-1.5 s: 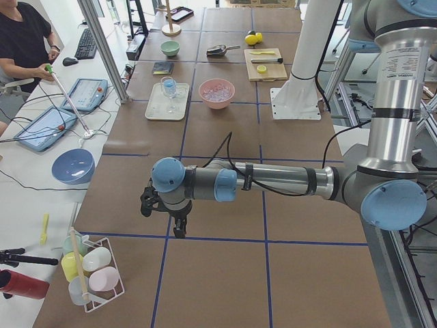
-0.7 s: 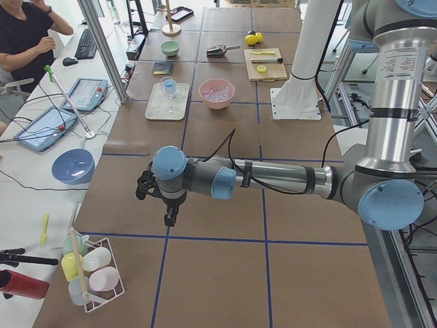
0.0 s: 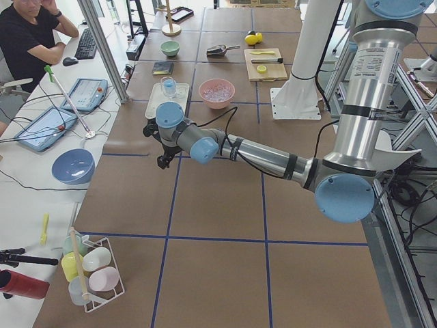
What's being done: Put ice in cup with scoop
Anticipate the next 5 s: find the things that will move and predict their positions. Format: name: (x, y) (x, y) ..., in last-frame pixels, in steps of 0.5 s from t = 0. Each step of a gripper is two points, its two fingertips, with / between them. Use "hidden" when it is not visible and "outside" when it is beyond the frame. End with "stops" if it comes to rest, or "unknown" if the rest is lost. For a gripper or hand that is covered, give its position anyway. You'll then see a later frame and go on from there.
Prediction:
metal scoop: (221, 51) (221, 51) (221, 51) (221, 51) (221, 51) (221, 51) (221, 51) (219, 48) (216, 40) (213, 33) (212, 32)
robot's left gripper: (166, 167)/(181, 152) (177, 147)/(192, 135) (181, 141)/(196, 129) (183, 139)/(198, 128) (185, 138)/(200, 127) (187, 139)/(202, 128) (187, 139)/(202, 128) (187, 139)/(202, 128) (188, 139)/(203, 128) (189, 138)/(204, 127) (189, 134)/(203, 123)
robot's right gripper: (215, 9)/(215, 4) (219, 15)/(220, 11) (225, 27)/(226, 21) (232, 43)/(233, 36) (232, 49)/(233, 43) (233, 53)/(233, 47) (234, 53)/(234, 49) (234, 52)/(234, 50) (234, 49)/(234, 48) (228, 38)/(228, 37) (228, 35)/(228, 34)

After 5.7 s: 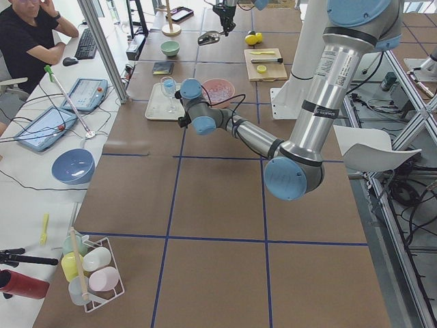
metal scoop: (211, 38) (210, 41) (208, 45) (209, 50) (213, 56) (216, 61) (218, 65) (219, 68) (221, 70) stops
robot's left gripper: (187, 127)/(203, 119) (196, 117)/(212, 113) (203, 116)/(219, 112) (207, 112)/(223, 111) (208, 113)/(223, 111) (209, 112)/(225, 110) stops
robot's right gripper: (226, 36)/(224, 35) (220, 32)/(218, 31) (218, 32)/(215, 31) (219, 37)/(216, 36) (222, 38)/(219, 37) (222, 42)/(219, 41) (221, 43)/(217, 42) (221, 44)/(217, 44) (223, 47)/(219, 47) stops

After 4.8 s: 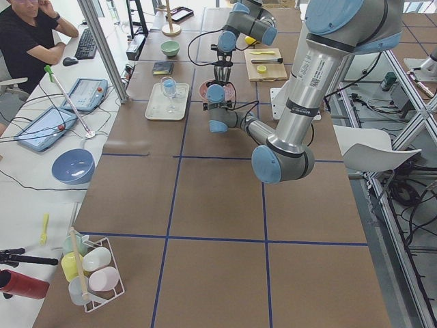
robot's right gripper: (224, 49)/(221, 49) (223, 48)/(219, 48) (222, 49)/(219, 49) (222, 53)/(218, 53) (222, 55)/(219, 55) (222, 58)/(219, 58) (222, 59)/(219, 59) (224, 58)/(221, 57) (223, 60)/(220, 60) (222, 63)/(219, 62) (221, 66)/(218, 66)

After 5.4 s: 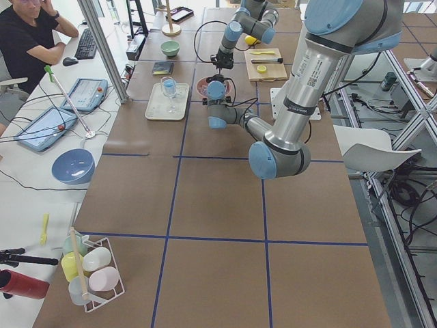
metal scoop: (218, 79) (216, 79) (215, 80) (215, 79) (215, 77) (211, 71) (207, 64) (202, 57) (197, 50) (192, 44) (188, 44)
robot's left gripper: (209, 104)/(225, 103) (209, 103)/(224, 102) (209, 103)/(224, 102) (208, 103)/(224, 102) (207, 103)/(223, 102) (207, 103)/(223, 102) (206, 104)/(222, 103) (200, 109)/(216, 108) (186, 118)/(203, 115) (167, 130)/(184, 126) (151, 151)/(169, 143)
robot's right gripper: (220, 69)/(217, 68) (220, 70)/(216, 70) (219, 71)/(215, 71) (219, 72)/(215, 72) (219, 72)/(216, 71) (217, 69)/(214, 69) (214, 62)/(210, 61) (210, 54)/(206, 54) (206, 45)/(203, 44) (206, 39)/(203, 38) (204, 38)/(202, 37)

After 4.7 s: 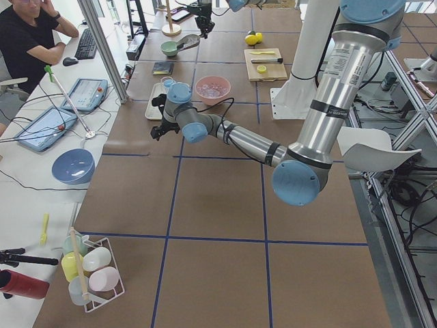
metal scoop: (190, 42) (187, 46) (185, 50) (183, 54) (183, 58) (183, 62) (183, 64) (182, 65) (184, 62) (186, 57) (191, 43)
robot's left gripper: (159, 138)/(176, 132) (151, 162)/(169, 152) (152, 184)/(168, 170) (158, 192)/(171, 174) (159, 193)/(172, 175) (160, 194)/(173, 176) stops
robot's right gripper: (206, 39)/(203, 38) (202, 39)/(200, 38) (200, 46)/(198, 44) (201, 49)/(200, 47) (203, 51)/(201, 49) (201, 54)/(199, 53) (202, 55)/(201, 53) (200, 56)/(198, 54) (200, 56)/(199, 54) (205, 47)/(204, 45) (210, 31)/(209, 29)

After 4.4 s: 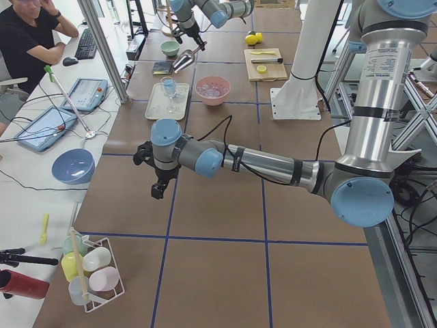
metal scoop: (186, 59) (190, 46) (194, 32) (200, 26) (208, 29) (213, 35) (217, 43) (221, 49) stops
robot's left gripper: (161, 196)/(174, 178) (161, 197)/(174, 179) (161, 199)/(174, 181) (161, 200)/(173, 181) (161, 200)/(173, 181) (161, 200)/(173, 181) (161, 201)/(173, 182) (161, 202)/(173, 183) (161, 202)/(173, 184) (161, 202)/(173, 183) (163, 205)/(175, 186)
robot's right gripper: (204, 50)/(202, 48) (210, 33)/(209, 31) (211, 23)/(210, 21) (217, 24)/(216, 22) (225, 29)/(224, 27) (231, 38)/(231, 36) (235, 49)/(235, 48) (236, 52)/(236, 50) (236, 52)/(236, 50) (234, 50)/(234, 44) (224, 33)/(224, 27)

